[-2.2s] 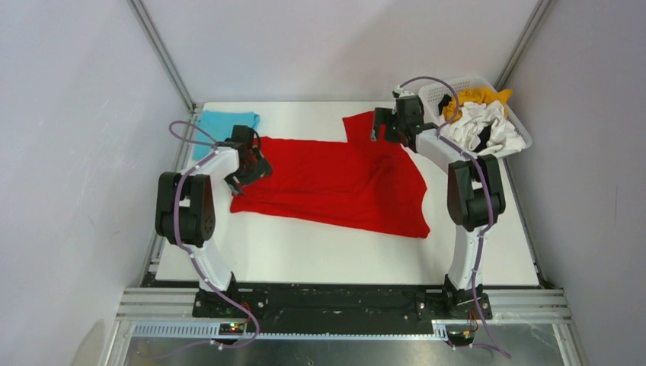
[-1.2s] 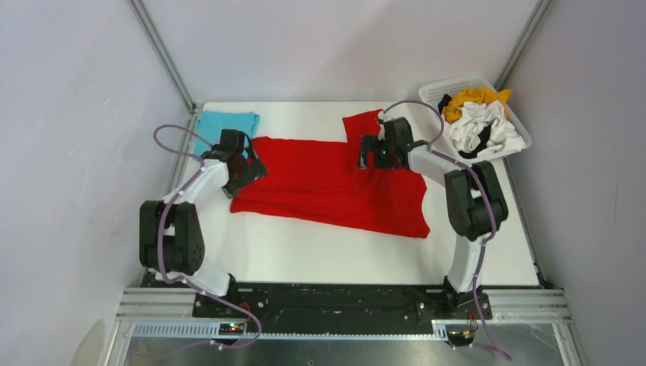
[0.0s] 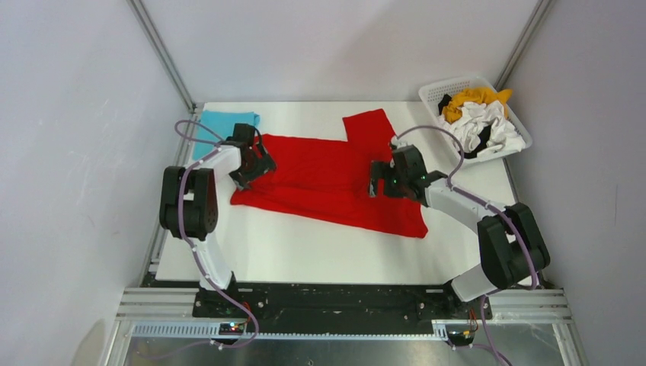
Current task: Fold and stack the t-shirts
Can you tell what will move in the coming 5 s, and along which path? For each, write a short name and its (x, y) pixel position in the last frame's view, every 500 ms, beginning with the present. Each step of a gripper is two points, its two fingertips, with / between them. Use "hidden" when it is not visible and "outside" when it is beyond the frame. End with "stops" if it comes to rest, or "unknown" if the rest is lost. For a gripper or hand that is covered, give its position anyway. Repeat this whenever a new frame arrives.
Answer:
red t-shirt: (342, 179) (343, 194) (346, 214) (346, 217) (346, 217) (346, 217) (346, 217) (346, 217) (346, 218) (345, 220) (342, 225)
robot's left gripper: (252, 188)/(273, 173) (248, 208)/(270, 193) (248, 236)/(271, 221) (240, 208)/(262, 190) (232, 181)/(252, 164) (238, 182)/(249, 172) (246, 181)/(246, 181) (247, 181)/(247, 181) (246, 177)/(246, 177) (246, 191)/(246, 191) (239, 195)/(239, 195)
robot's right gripper: (369, 190)/(394, 192) (379, 216)/(404, 222) (389, 253)/(416, 260) (388, 192)/(416, 196) (371, 134)/(396, 137) (369, 125)/(392, 129) (365, 120)/(387, 122) (358, 143)/(378, 138) (371, 143)/(371, 143) (378, 151)/(378, 151) (388, 168)/(388, 168)

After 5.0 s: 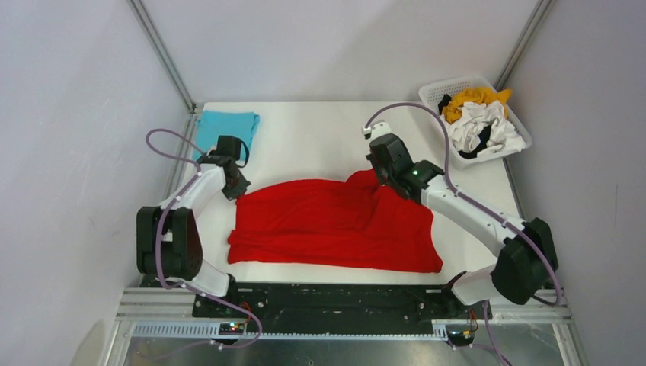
red t-shirt: (342, 224) (340, 230) (336, 233) (336, 233) (335, 233) (335, 233) (335, 233) (335, 233) (335, 233) (334, 235) (331, 239)
robot's left gripper: (239, 195)/(239, 195) (240, 204)/(240, 204) (236, 213)/(236, 213) (233, 211)/(234, 211) (229, 197)/(231, 196) (206, 216)/(229, 197) (248, 202)/(273, 189) (251, 216)/(275, 204) stops
robot's right gripper: (385, 169)/(385, 169) (392, 188)/(392, 188) (396, 225)/(396, 225) (384, 253)/(396, 248) (374, 261)/(395, 253) (370, 244)/(397, 239) (361, 223)/(386, 224) (338, 264)/(358, 253) (353, 248)/(376, 240) (356, 233)/(381, 230) (334, 274)/(353, 258)

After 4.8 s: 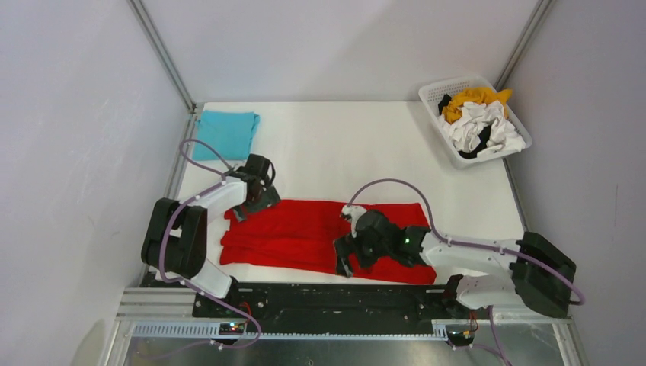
red t-shirt: (331, 239) (331, 239) (331, 239) (330, 210) (330, 189) (326, 197) (324, 197) (324, 197) (324, 197) (325, 199) (328, 205)
robot's left gripper: (247, 217)/(271, 205) (246, 216)/(271, 203) (246, 219)/(270, 206) (259, 221)/(283, 207) (288, 235)/(314, 225) (312, 254)/(339, 245) (303, 249)/(331, 244) (269, 264)/(291, 262) (286, 270)/(299, 269) (297, 272)/(297, 272) (296, 280)/(296, 280)
robot's right gripper: (336, 270)/(358, 256) (356, 251)/(382, 249) (373, 244)/(397, 255) (380, 170)/(401, 184) (350, 131)/(369, 140) (314, 128)/(333, 136) (327, 110)/(347, 113) (353, 223)/(378, 223) (349, 267)/(367, 266) (352, 276)/(353, 276) (364, 284)/(364, 284)

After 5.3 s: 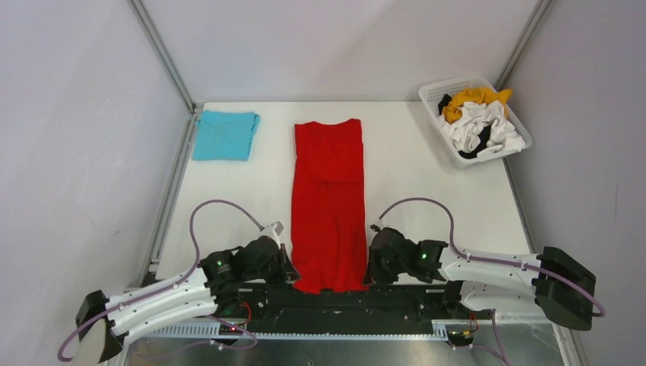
red t-shirt: (329, 208) (329, 195) (328, 179) (328, 174) (328, 175) (328, 175) (328, 175) (328, 175) (328, 175) (329, 175) (328, 186)
robot's left gripper: (300, 276)/(300, 276) (306, 225)/(306, 225) (295, 188)/(295, 188) (298, 174)/(298, 174) (285, 174)/(308, 164) (268, 195)/(293, 185) (270, 224)/(294, 214) (284, 217)/(299, 209) (292, 218)/(304, 212) (292, 221)/(301, 215) (297, 228)/(297, 228)
robot's right gripper: (363, 283)/(364, 283) (358, 238)/(359, 238) (357, 197)/(357, 197) (359, 182)/(360, 182) (354, 172)/(374, 179) (341, 182)/(365, 183) (354, 217)/(372, 220) (363, 220)/(363, 220) (362, 220)/(362, 220) (363, 221)/(363, 221) (365, 227)/(365, 227)

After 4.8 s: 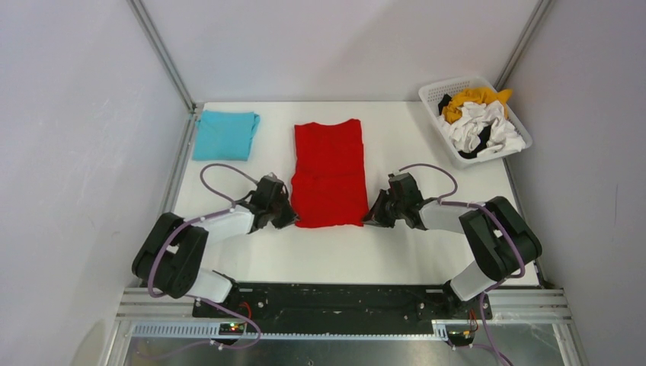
red t-shirt: (329, 175) (327, 198) (328, 206) (329, 213) (329, 214) (330, 210) (332, 203) stops
robot's left gripper: (299, 220)/(299, 220) (293, 242)/(293, 242) (293, 237)/(293, 237) (291, 210)/(291, 210) (283, 196)/(283, 196) (293, 178)/(293, 178) (303, 163)/(308, 160) (291, 156)/(316, 147) (319, 173)/(342, 167) (317, 172)/(337, 162) (300, 172)/(324, 164)
robot's right gripper: (363, 221)/(363, 221) (368, 240)/(368, 240) (374, 245)/(374, 245) (374, 227)/(374, 227) (370, 212)/(370, 212) (373, 202)/(373, 202) (376, 191)/(377, 192) (374, 166)/(389, 181) (347, 181)/(363, 193) (353, 175)/(368, 189) (350, 174)/(369, 183)

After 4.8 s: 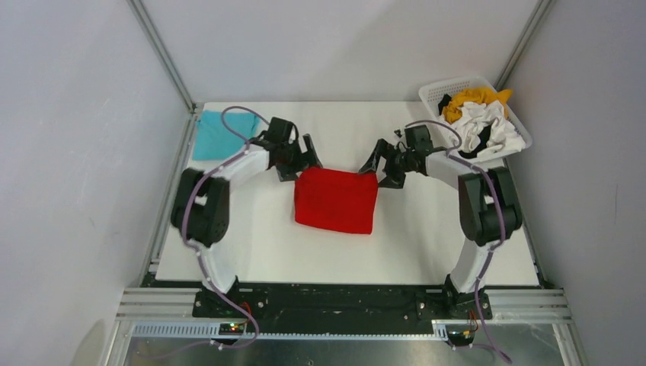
red t-shirt: (336, 200) (335, 201) (329, 204) (328, 204) (331, 204) (331, 203) (286, 152) (252, 127) (235, 118) (236, 115) (230, 125)
robot's left gripper: (300, 177)/(323, 167) (303, 216)/(328, 210) (297, 220)/(321, 213) (267, 203)/(292, 193) (291, 202)/(308, 197) (302, 191)/(302, 191) (264, 127)/(264, 127) (233, 103)/(233, 103) (222, 81)/(222, 81) (223, 88)/(223, 88) (205, 107)/(207, 107)
robot's right gripper: (359, 173)/(377, 184) (344, 214)/(362, 222) (356, 215)/(375, 224) (406, 189)/(427, 203) (412, 197)/(436, 210) (413, 198)/(437, 210) (407, 200)/(431, 210) (407, 199)/(433, 207) (408, 199)/(434, 207) stops

